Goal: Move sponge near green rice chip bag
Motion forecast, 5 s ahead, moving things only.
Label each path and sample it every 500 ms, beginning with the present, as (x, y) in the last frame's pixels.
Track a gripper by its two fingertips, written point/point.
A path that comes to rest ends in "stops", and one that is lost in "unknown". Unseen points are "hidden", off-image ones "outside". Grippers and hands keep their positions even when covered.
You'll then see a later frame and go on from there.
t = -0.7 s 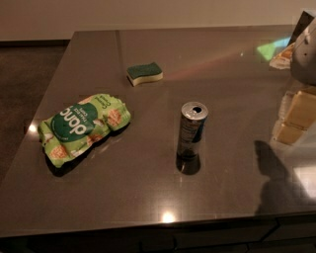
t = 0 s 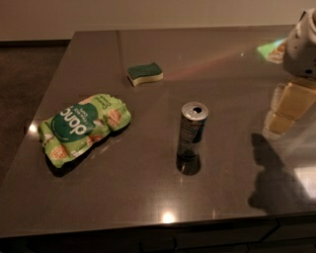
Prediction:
robot gripper: (270, 137)/(268, 125) (250, 118)/(248, 106) (229, 99)/(229, 88) (211, 95)/(213, 83) (194, 91)/(197, 78) (177, 89)/(182, 75) (164, 90)/(169, 74) (151, 92)/(157, 74) (143, 91)/(150, 73) (139, 89)/(146, 72) (142, 85)/(144, 72)

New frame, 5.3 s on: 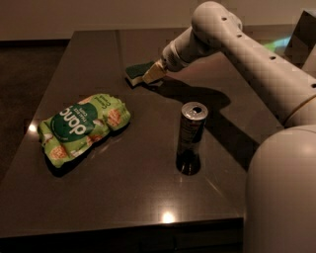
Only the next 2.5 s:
green and yellow sponge: (143, 73) (142, 73) (140, 76) (133, 84) (129, 89) (128, 90)
robot gripper: (145, 82)/(143, 73) (146, 81)/(143, 72) (145, 84)/(142, 75) (140, 91)/(137, 82) (138, 96)/(134, 87) (136, 98)/(133, 88)

